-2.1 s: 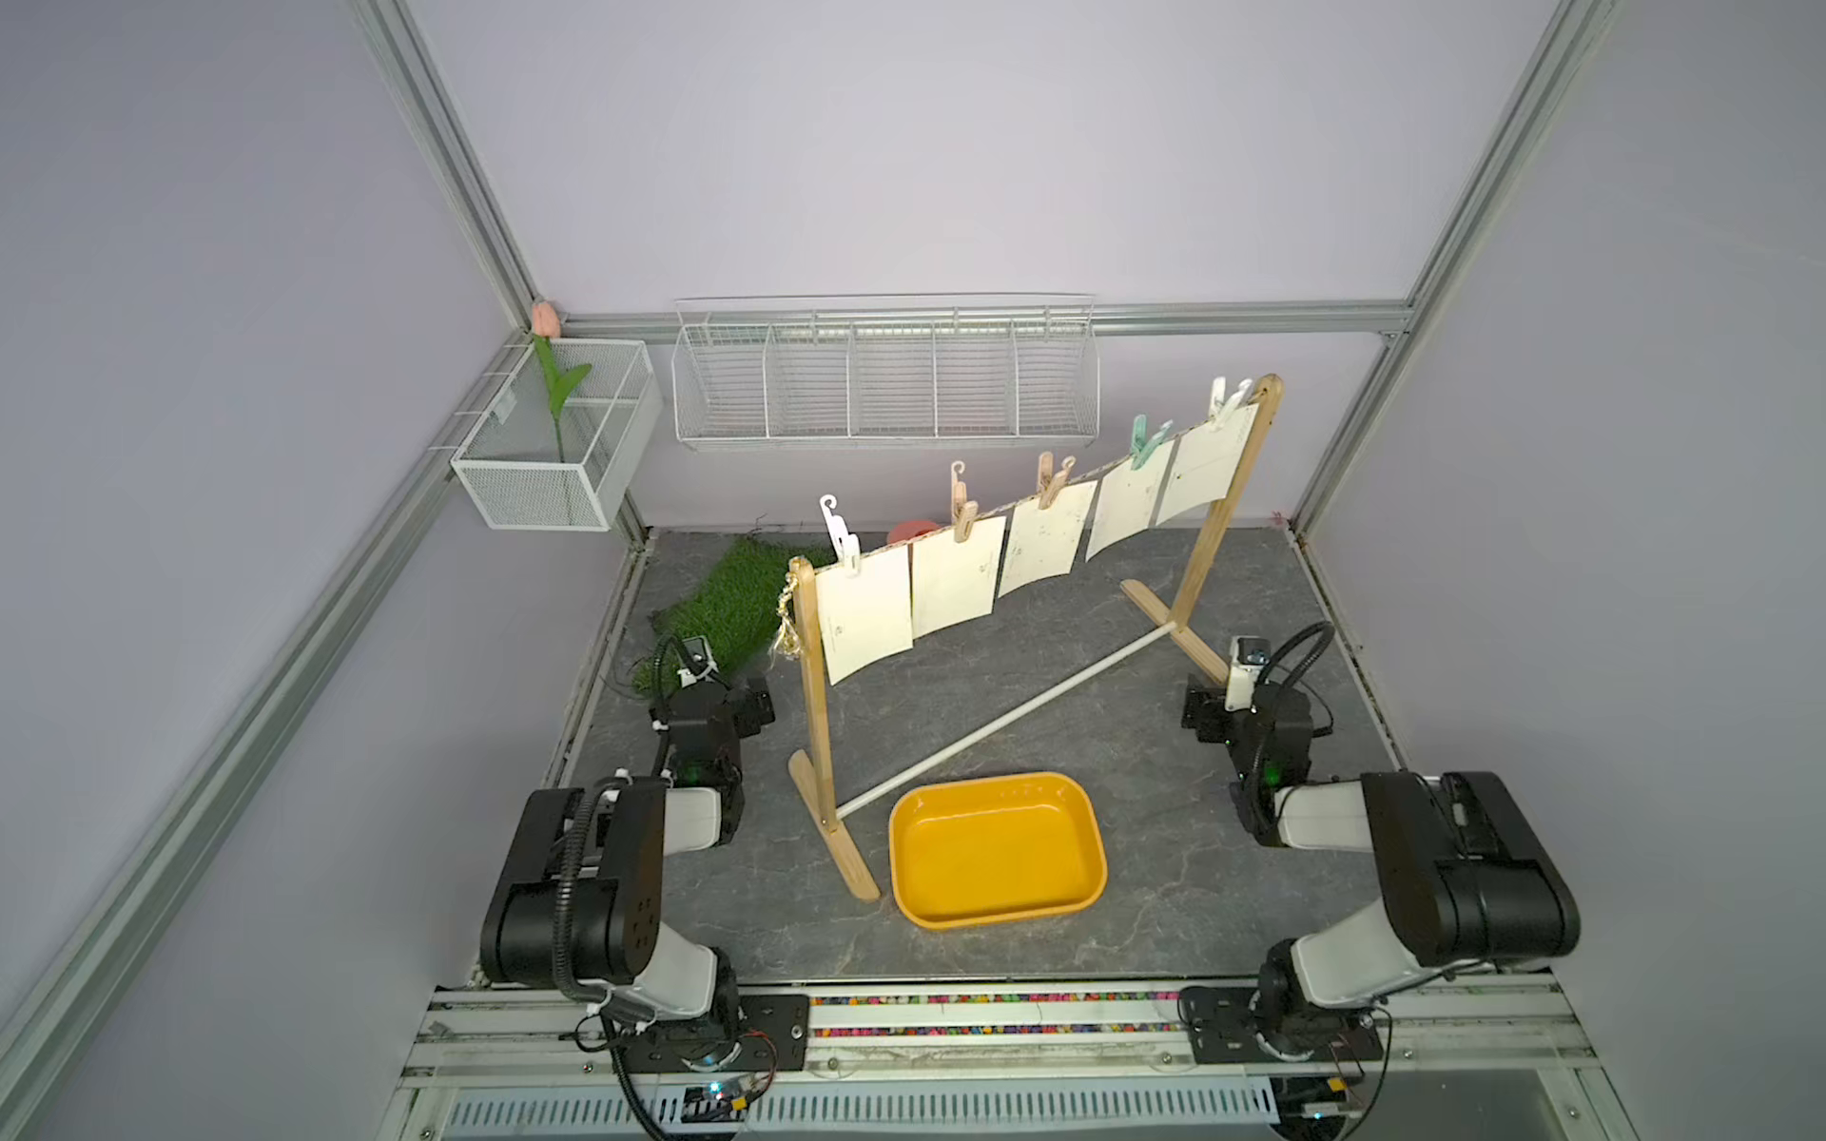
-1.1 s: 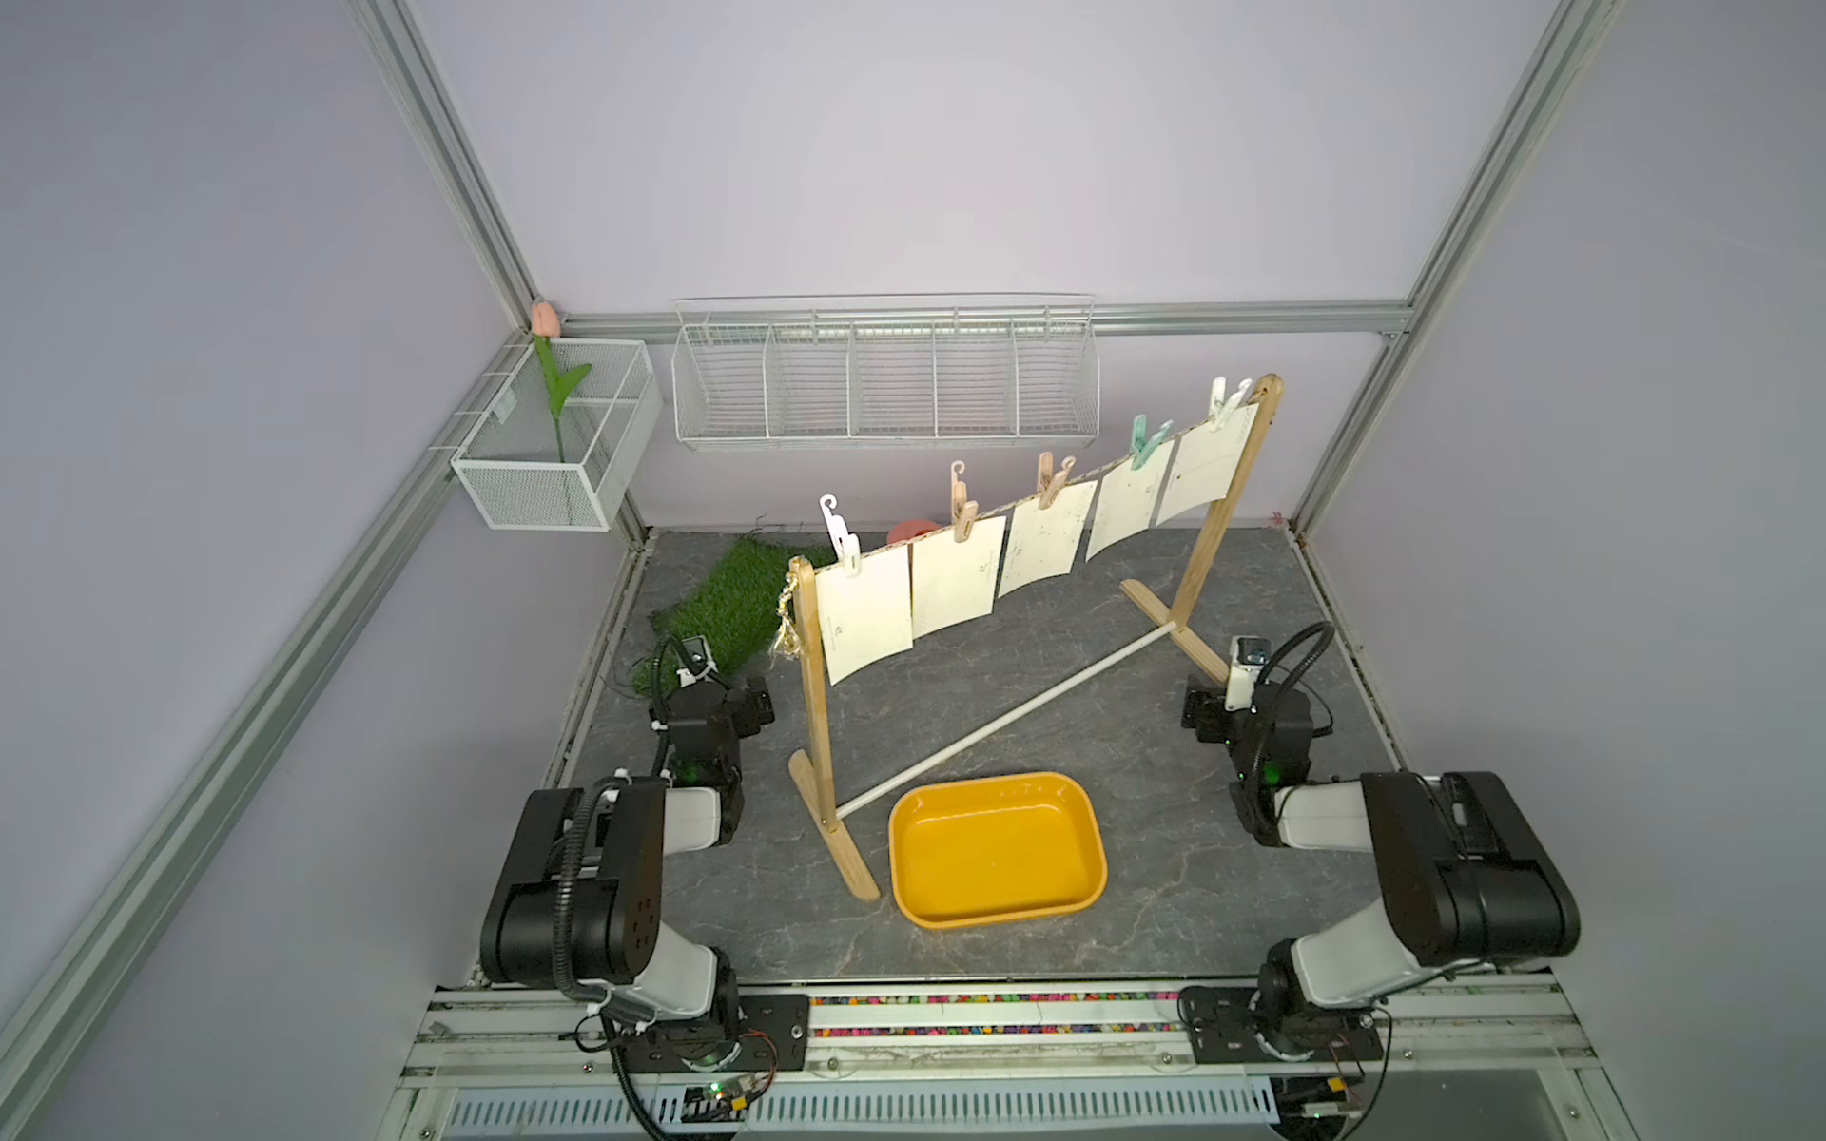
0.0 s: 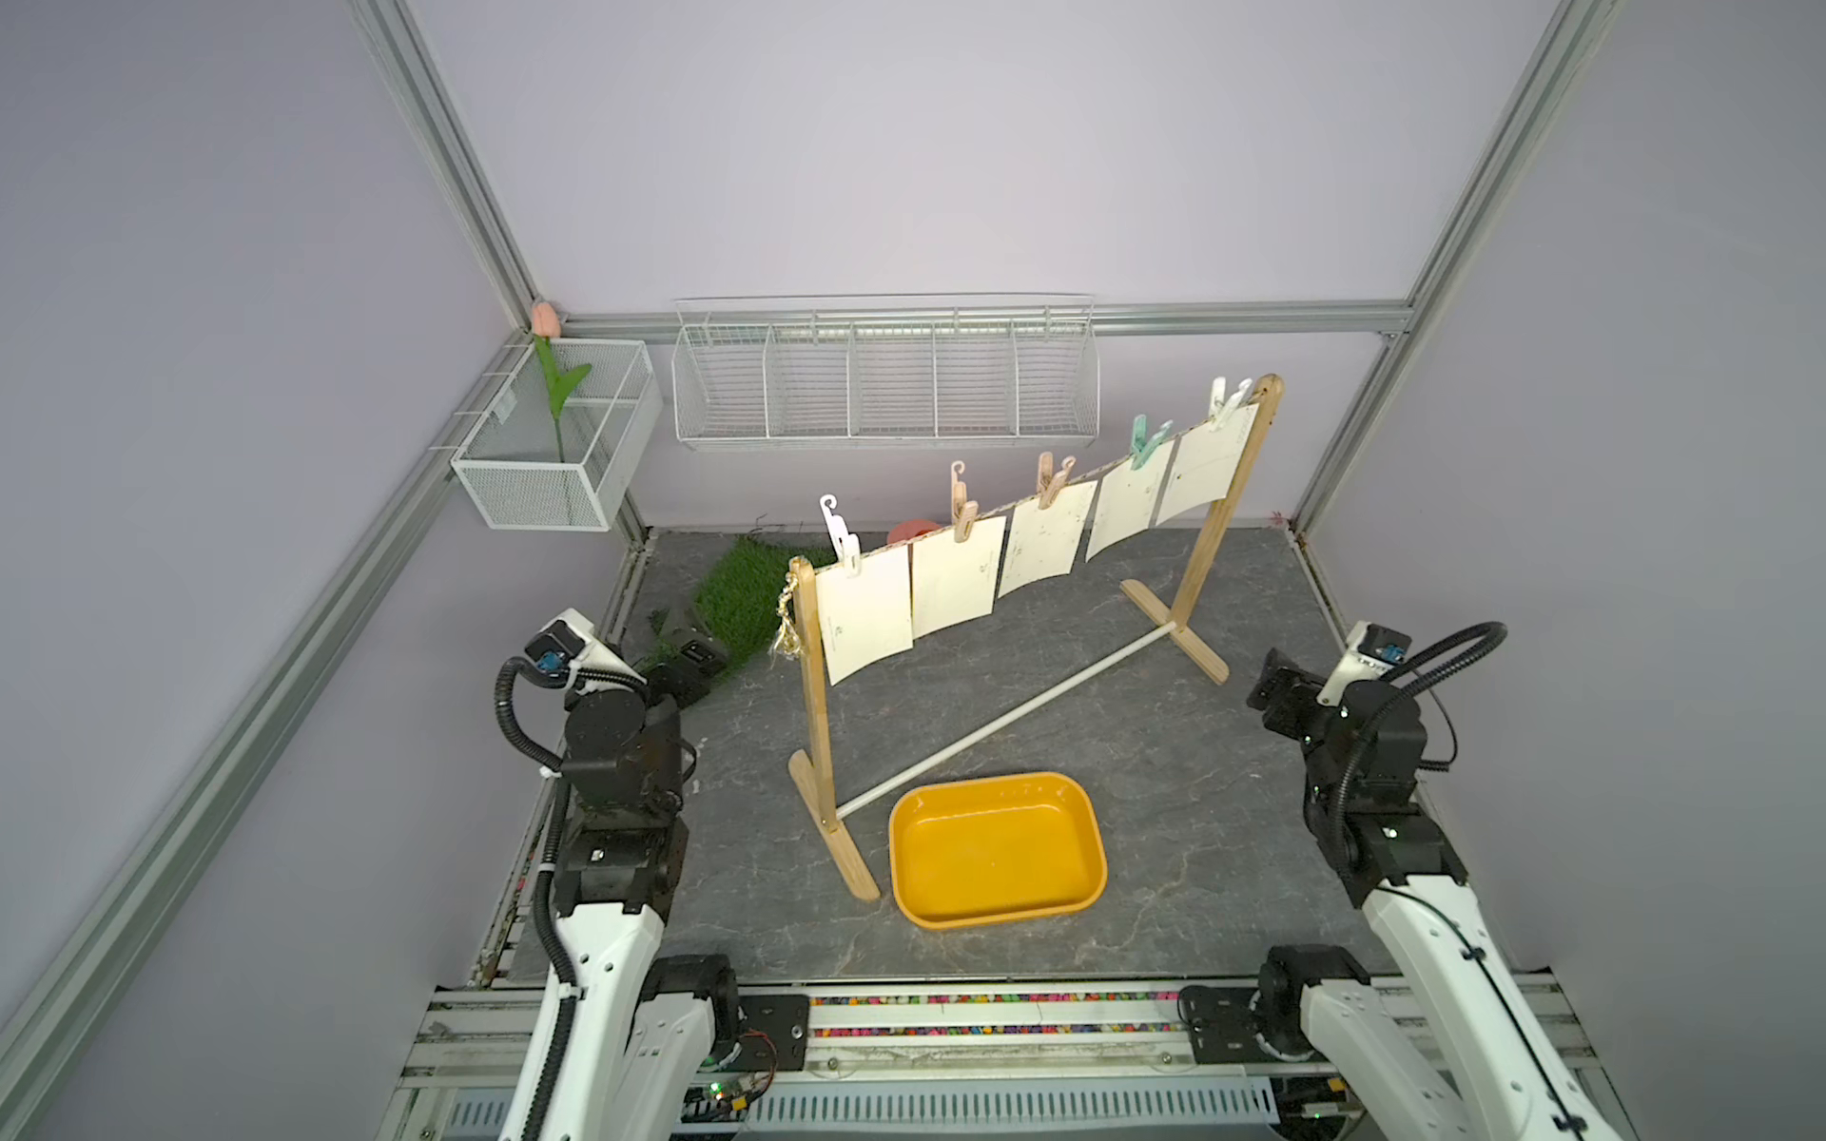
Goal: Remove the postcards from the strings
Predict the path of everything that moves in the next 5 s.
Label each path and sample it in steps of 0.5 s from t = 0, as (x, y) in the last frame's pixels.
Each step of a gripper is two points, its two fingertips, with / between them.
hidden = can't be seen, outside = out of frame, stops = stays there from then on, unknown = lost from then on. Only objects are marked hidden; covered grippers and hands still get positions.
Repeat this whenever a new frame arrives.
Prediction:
wooden clothesline rack: (1021, 633) (1021, 633) (1021, 633) (1021, 633) (1021, 633) (1017, 629) (980, 636) (936, 650) stops
cream postcard: (1204, 465) (1204, 465) (1204, 465) (1204, 465) (1204, 465) (1203, 464) (1177, 482) (1144, 507) stops
cream postcard: (1127, 499) (1127, 499) (1127, 499) (1127, 499) (1127, 499) (1124, 499) (1090, 514) (1046, 532) stops
white clothespin: (1227, 402) (1227, 402) (1227, 402) (1227, 402) (1227, 402) (1223, 402) (1190, 421) (1153, 444) stops
teal clothespin: (1144, 442) (1144, 442) (1144, 442) (1144, 442) (1144, 442) (1140, 444) (1100, 460) (1053, 478) stops
robot's left gripper: (613, 645)/(683, 601) (632, 670)/(712, 637) (723, 728)/(801, 720) (796, 772)/(859, 780) (837, 741)/(882, 743) (859, 716)/(906, 718) (799, 696)/(863, 687) (752, 697)/(827, 690) (815, 743)/(879, 756) (852, 766)/(903, 797) (850, 766)/(899, 802)
robot's right gripper: (1271, 651)/(1340, 678) (1316, 646)/(1369, 701) (1309, 608)/(1337, 668) (1273, 556)/(1293, 611) (1229, 518)/(1251, 564) (1217, 498)/(1238, 541) (1183, 520)/(1211, 555) (1173, 570)/(1211, 597) (1187, 630)/(1249, 639) (1136, 629)/(1194, 621) (1134, 585)/(1179, 575)

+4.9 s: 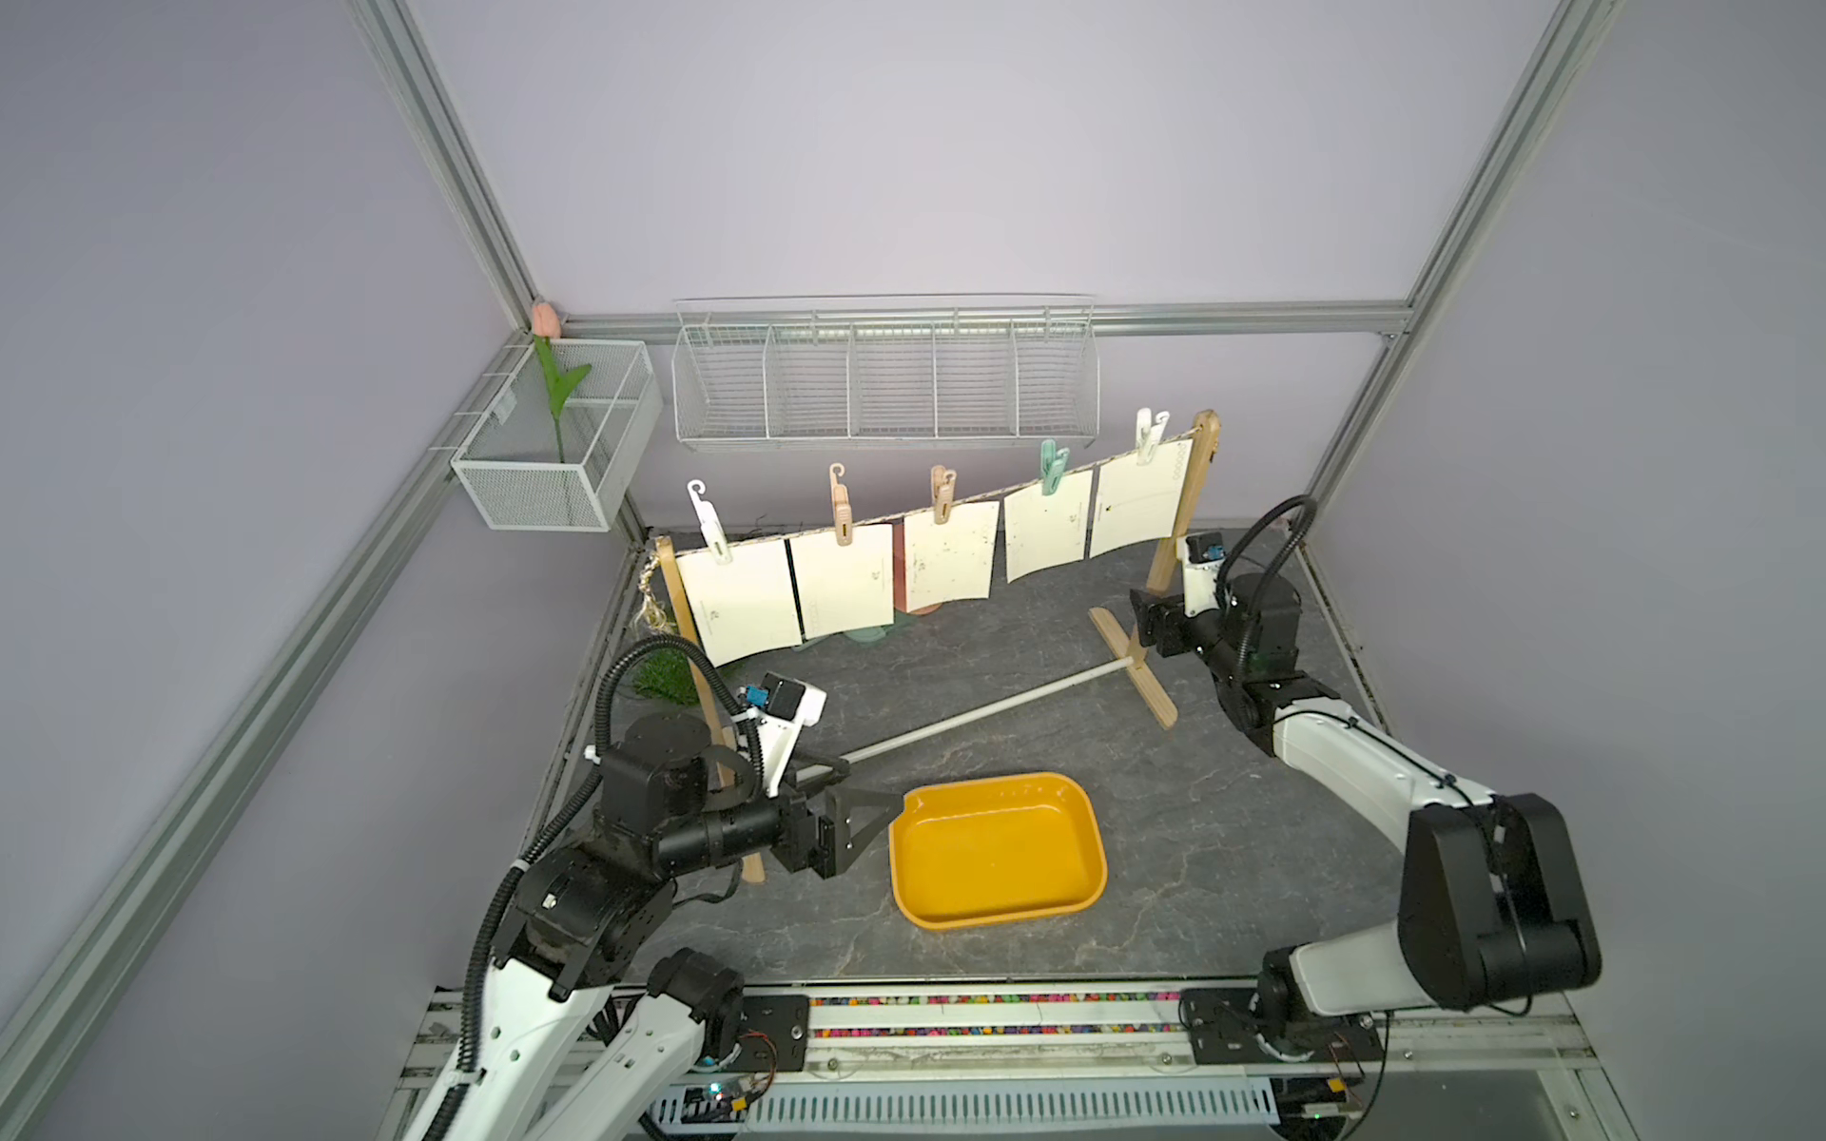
wooden clothesline rack: (936, 645) (936, 642) (936, 642) (936, 642) (936, 642) (936, 646) (939, 668) (943, 653) (978, 655) (1007, 657) (1004, 662)
cream postcard: (1138, 499) (1136, 491) (1136, 491) (1136, 491) (1136, 491) (1136, 493) (1138, 508) (1157, 530) (1195, 545) (1227, 565) (1230, 588)
cream postcard: (1047, 525) (1044, 519) (1044, 519) (1044, 519) (1044, 519) (1045, 521) (1050, 539) (1051, 559) (1084, 557) (1113, 562) (1113, 586)
white clothespin: (1150, 434) (1150, 431) (1150, 431) (1150, 431) (1150, 431) (1151, 433) (1156, 453) (1167, 473) (1208, 493) (1244, 513) (1244, 522)
teal clothespin: (1050, 465) (1050, 462) (1050, 462) (1050, 462) (1050, 462) (1051, 465) (1057, 489) (1055, 497) (1094, 503) (1127, 511) (1126, 524)
robot's left gripper: (849, 766)/(899, 801) (857, 760)/(906, 796) (862, 760)/(907, 804) (863, 757)/(908, 806) (861, 753)/(908, 802) (860, 753)/(907, 800) (861, 755)/(906, 806) (871, 776)/(905, 845) (876, 786)/(904, 863) (881, 766)/(908, 848) (901, 722)/(921, 814)
robot's right gripper: (1131, 591)/(1183, 580) (1141, 582)/(1165, 576) (1154, 609)/(1186, 601) (1141, 595)/(1191, 580) (1132, 581)/(1171, 564) (1136, 550)/(1153, 542) (1143, 564)/(1151, 560) (1181, 599)/(1191, 598) (1237, 640)/(1248, 640) (1225, 681)/(1287, 678) (1263, 725)/(1328, 708)

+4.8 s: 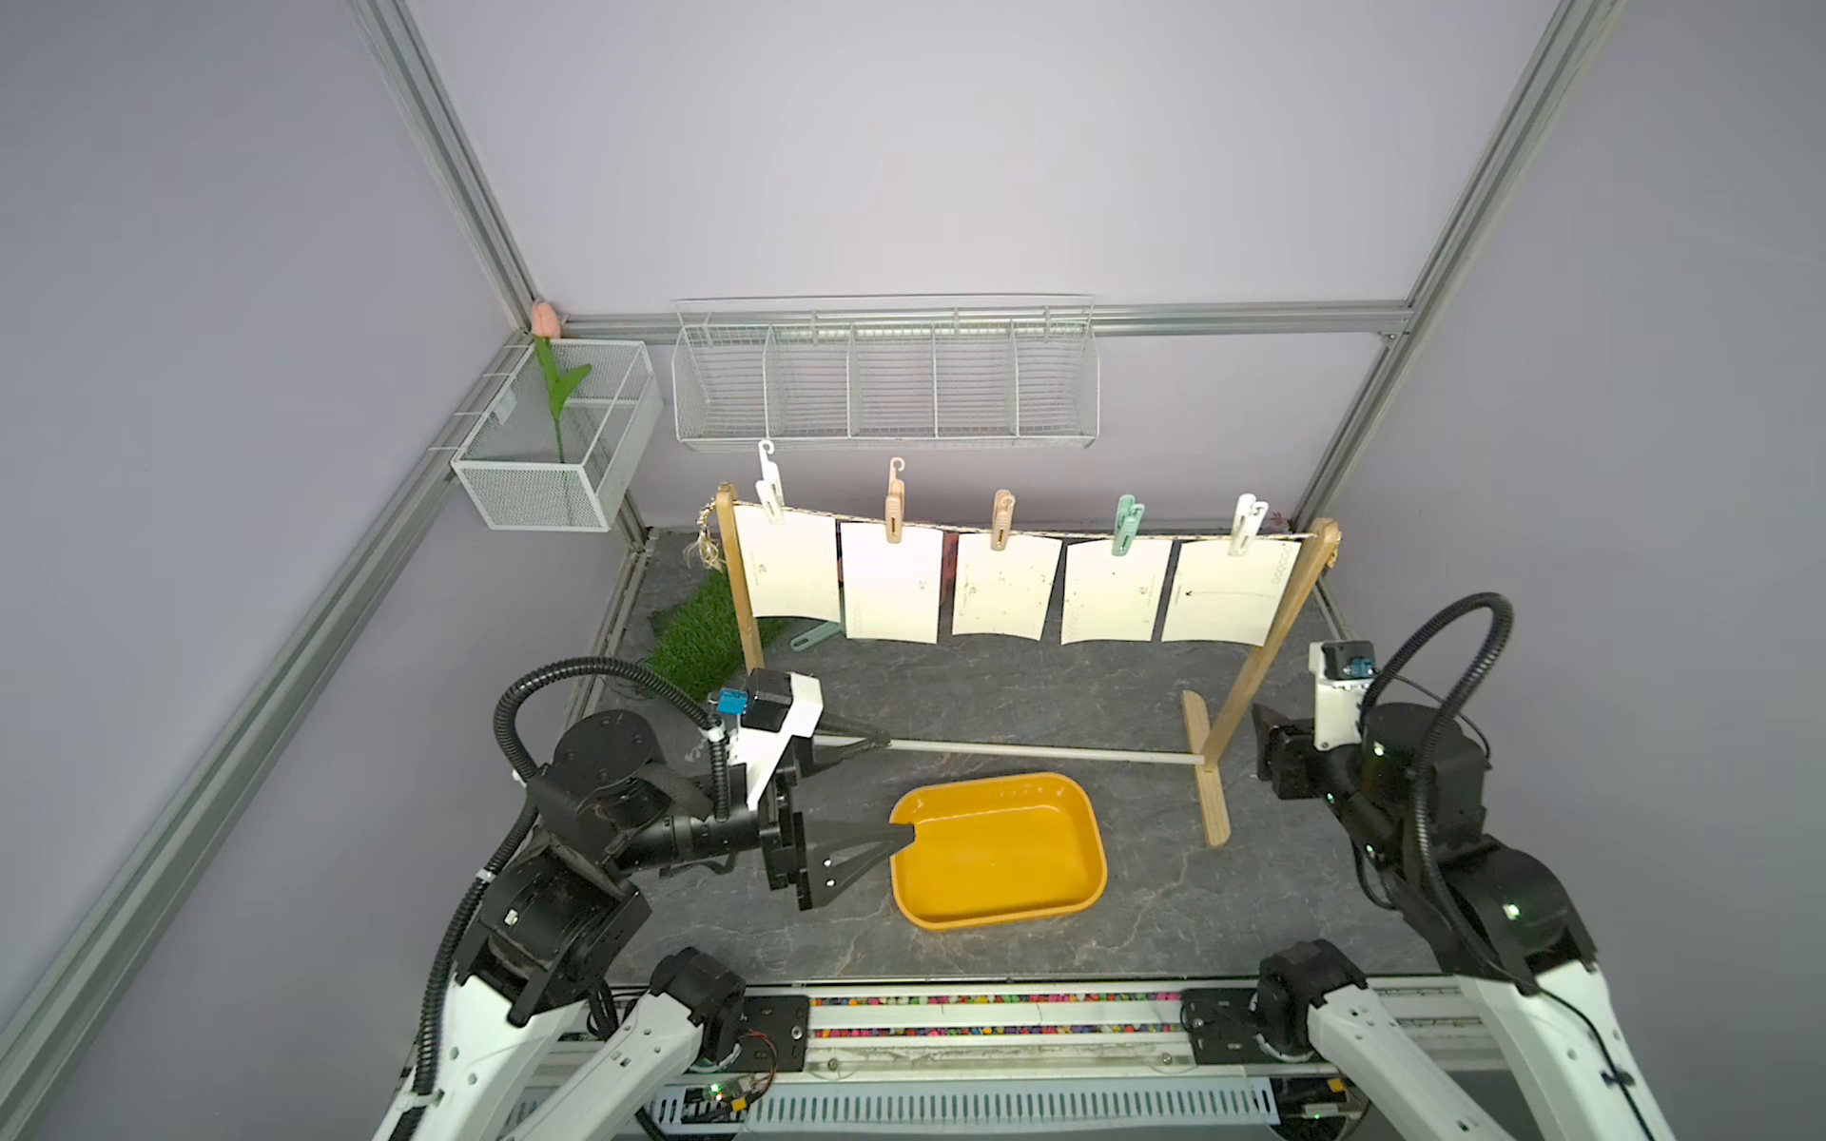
cream postcard: (1230, 590) (1230, 585) (1230, 585) (1230, 585) (1230, 585) (1230, 585) (1230, 583) (1232, 574) (1233, 563) (1233, 562) (1225, 542)
cream postcard: (1113, 590) (1113, 579) (1113, 579) (1113, 579) (1113, 579) (1113, 577) (1113, 573) (1113, 565) (1113, 557) stops
robot's left gripper: (888, 735)/(911, 827) (975, 718)/(992, 818) (1078, 692)/(1107, 785) (1151, 646)/(1184, 727) (1175, 628)/(1212, 698) (1169, 602)/(1203, 664) (1163, 557)/(1199, 611) (1167, 564)/(1192, 605) (1170, 550)/(1189, 584) (1179, 566)/(1188, 587) (1180, 539)/(1184, 548)
robot's right gripper: (1255, 706)/(1321, 702) (1250, 696)/(1311, 645) (1220, 530)/(1286, 480) (1275, 524)/(1357, 484) (1320, 521)/(1397, 524) (1407, 513)/(1442, 550) (1339, 527)/(1357, 584) (1306, 516)/(1323, 582) (1279, 509)/(1299, 576) (1278, 511)/(1293, 585) (1271, 523)/(1279, 599)

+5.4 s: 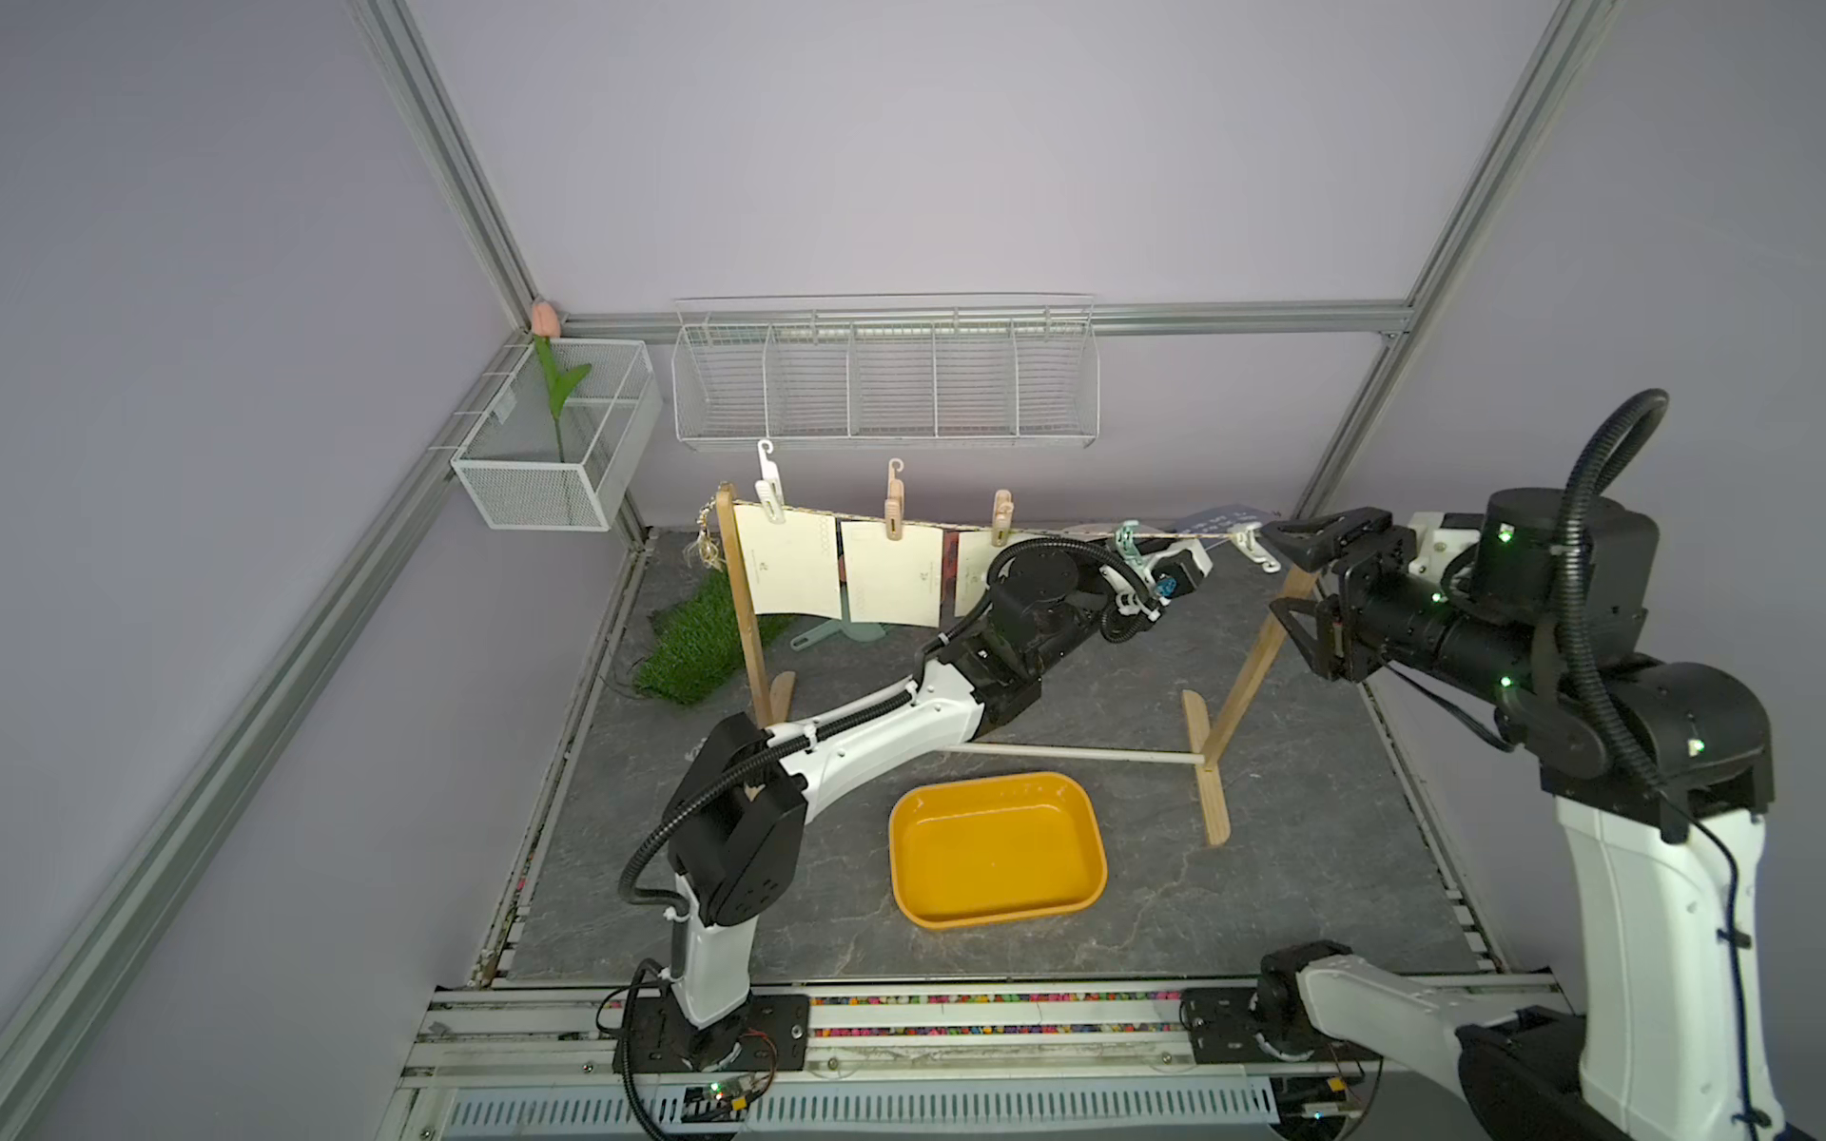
cream postcard: (1218, 525) (1218, 525) (1214, 523) (1212, 522) (1210, 522) (1212, 563) (1209, 634) (1112, 684) (911, 727) (821, 756) (817, 782)
cream postcard: (1099, 542) (1098, 542) (1096, 538) (1096, 536) (1096, 536) (1106, 553) (1113, 577) stops
white clothespin: (1255, 545) (1255, 544) (1249, 541) (1245, 538) (1241, 536) (1260, 552) (1285, 587) (1283, 630) (1130, 704) (1004, 789) (947, 833)
robot's left gripper: (1179, 534)/(1181, 537) (1179, 535)/(1181, 538) (1174, 536)/(1175, 539) (1172, 532)/(1174, 535) (1170, 532)/(1172, 535) (1166, 560)/(1168, 562) (1169, 642)/(1170, 645) (1069, 714)/(1071, 717) (849, 754)/(852, 756) (821, 816)/(824, 817) (813, 832)/(817, 832)
robot's right gripper: (1265, 527)/(1275, 598) (1252, 509)/(1261, 574) (1236, 497)/(1247, 549) (1236, 515)/(1244, 547) (1239, 525)/(1246, 546) (1258, 542)/(1265, 560) (1287, 587)/(1295, 605) (1263, 619)/(1277, 628) (1130, 693)/(1142, 690) (985, 800)/(1000, 785) (979, 840)/(1012, 809)

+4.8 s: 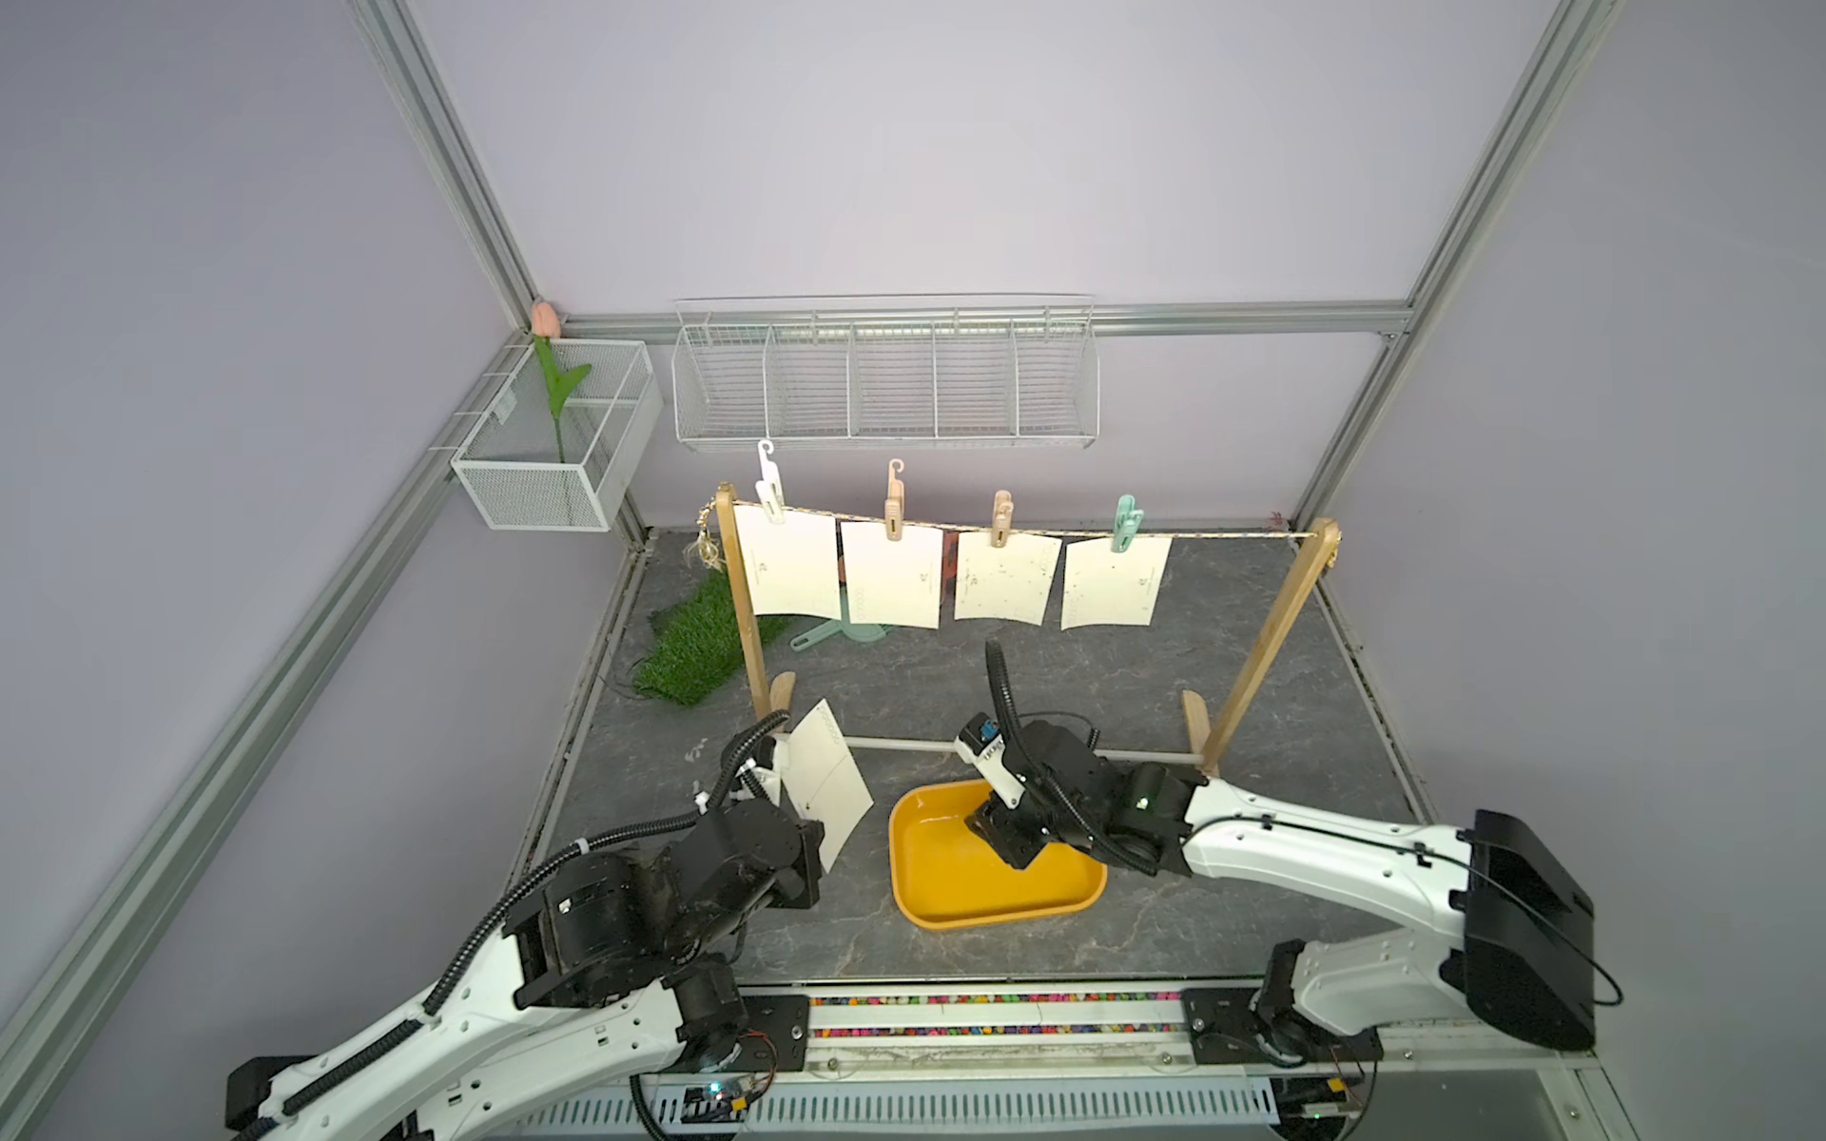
yellow tray: (996, 850) (996, 853) (1011, 852) (1080, 848) (1116, 844) stops
cream postcard: (819, 782) (817, 781) (821, 777) (831, 775) (853, 794) (896, 838) (930, 869) (947, 884) stops
white clothespin: (956, 827) (939, 839) (951, 839) (1007, 835) (1041, 827) stops
robot's left gripper: (818, 830)/(821, 830) (813, 830)/(816, 830) (822, 825)/(824, 825) (826, 821)/(829, 821) (848, 838)/(850, 838) (886, 885)/(889, 885) (931, 903)/(933, 903) (891, 892)/(917, 890) (930, 771)/(963, 794) (1034, 633)/(1074, 670) (1054, 590)/(1091, 625)
robot's right gripper: (968, 823)/(991, 800) (985, 826)/(1030, 800) (1016, 829)/(1078, 818) (1104, 822)/(1174, 826) (1112, 793)/(1178, 785) (1088, 774)/(1144, 748) (1097, 781)/(1146, 746) (1115, 780)/(1166, 750) (1142, 672)/(1191, 667) (1179, 551)/(1204, 578) (1166, 526)/(1184, 572)

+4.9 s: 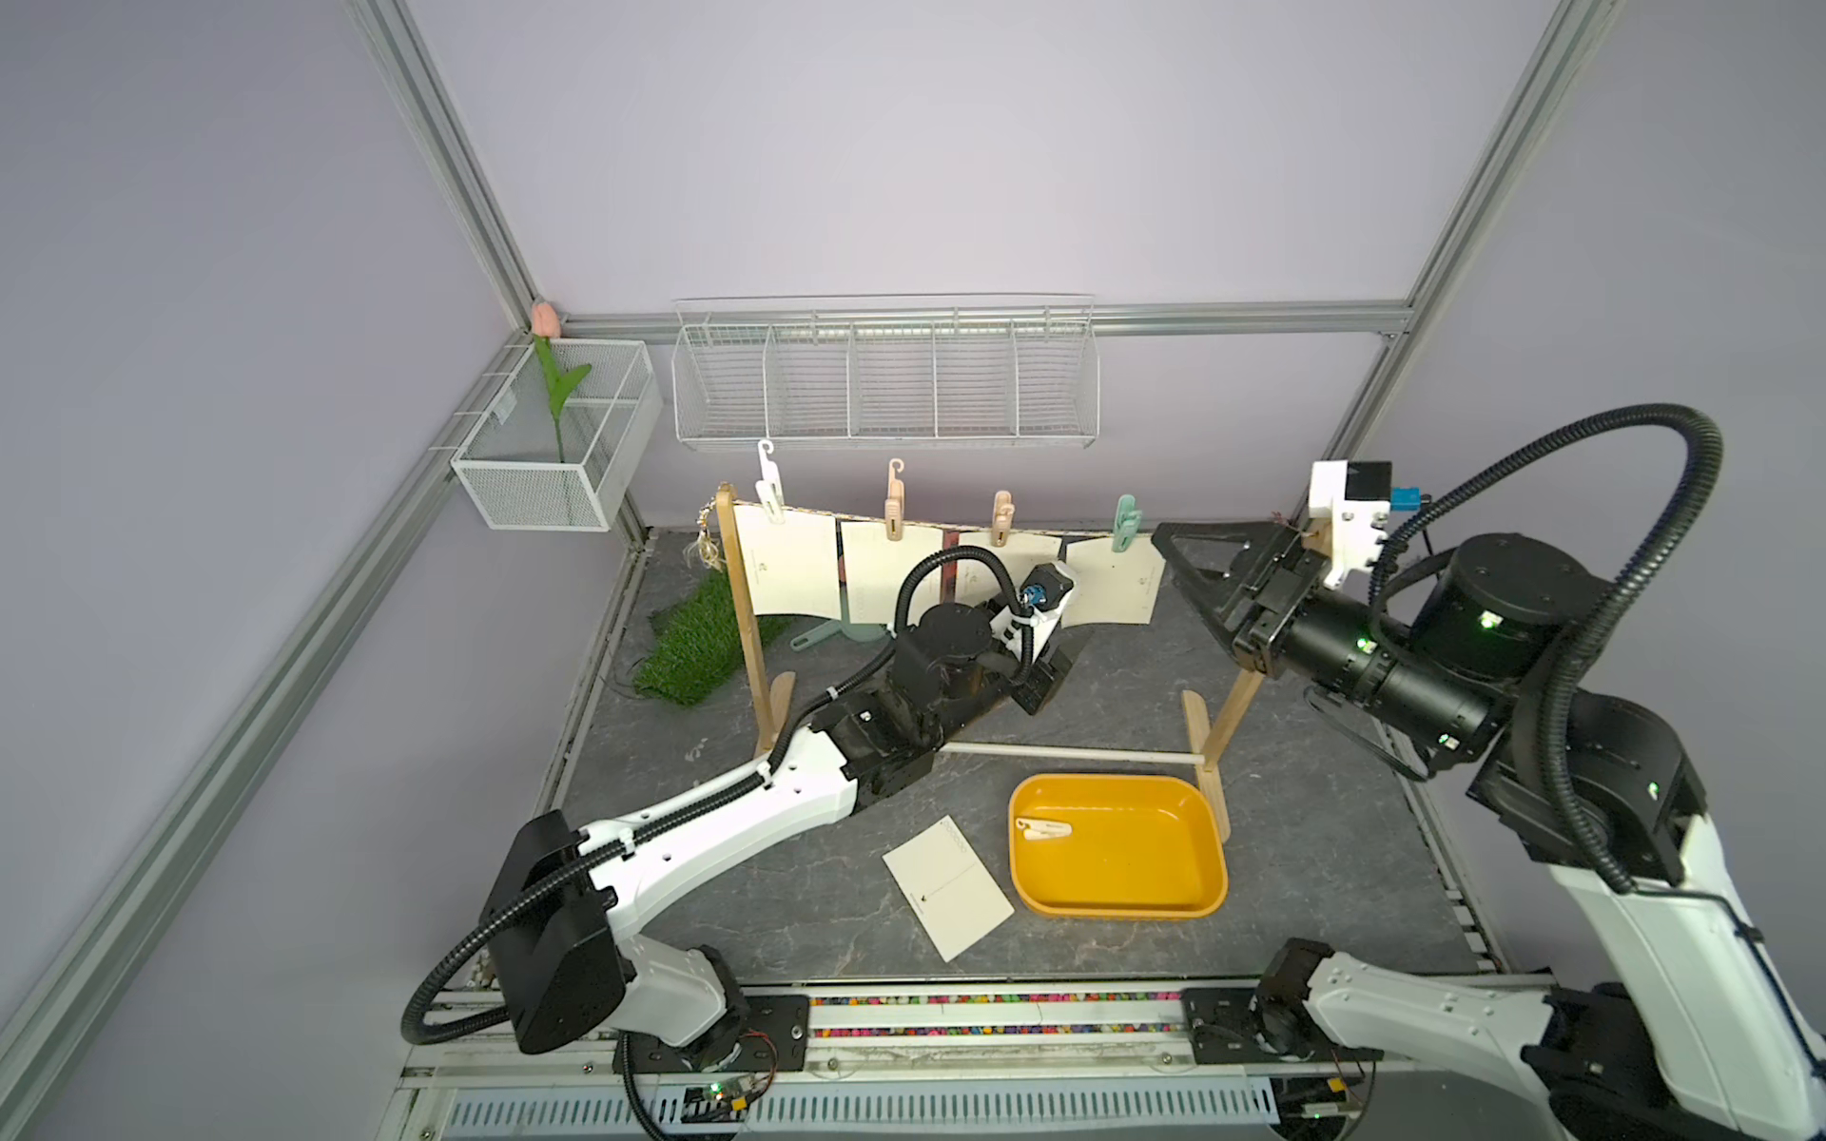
cream postcard: (1113, 579) (1113, 570) (1115, 568) (1103, 545) (1096, 528) (1100, 518) (1108, 508) (1117, 524) (1138, 575) (1158, 625) (1019, 711)
teal clothespin: (1127, 522) (1127, 522) (1127, 522) (1129, 529) (1131, 533) (1134, 540) (1138, 552) (1152, 563) (1185, 593) (1218, 622) (1197, 735)
robot's left gripper: (1053, 597)/(1091, 632) (1035, 563)/(1071, 596) (1065, 557)/(1085, 583) (1074, 571)/(1076, 573) (1074, 545)/(1075, 548) (1072, 530)/(1074, 532) (1071, 519)/(1073, 521) (1071, 520)/(1073, 523) (1073, 561)/(1074, 563) (1089, 633)/(1090, 636) (973, 740)/(974, 743)
robot's right gripper: (1156, 530)/(1176, 572) (1186, 521)/(1198, 578) (1163, 502)/(1180, 567) (1128, 503)/(1147, 573) (1113, 497)/(1132, 569) (1113, 497)/(1126, 554) (1116, 515)/(1123, 543) (1128, 524)/(1134, 543) (1157, 551)/(1163, 569) (1198, 624)/(1208, 630) (1179, 743)/(1195, 739)

